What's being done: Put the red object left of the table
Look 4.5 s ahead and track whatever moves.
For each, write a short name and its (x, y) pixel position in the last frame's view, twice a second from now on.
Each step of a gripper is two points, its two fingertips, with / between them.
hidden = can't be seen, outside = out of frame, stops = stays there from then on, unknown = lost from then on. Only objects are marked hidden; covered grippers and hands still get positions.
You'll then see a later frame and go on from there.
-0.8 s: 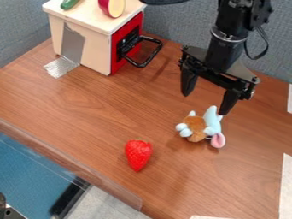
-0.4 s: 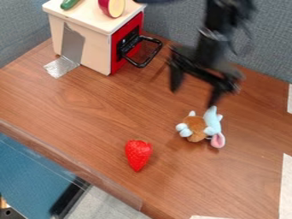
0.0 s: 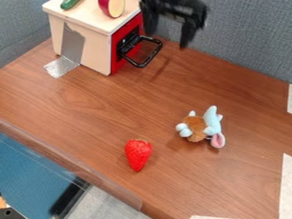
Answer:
red potato half: (111, 5) (111, 5) (111, 5) (111, 5) (111, 5) (110, 3) (104, 4) (96, 33) (91, 74) (85, 115)
black robot gripper: (149, 35)/(182, 48) outside outside outside (97, 9)/(120, 17) (95, 5)/(120, 13) (90, 7)/(116, 16) (82, 37)/(109, 47) (76, 76)/(102, 88) (71, 115)/(95, 129)

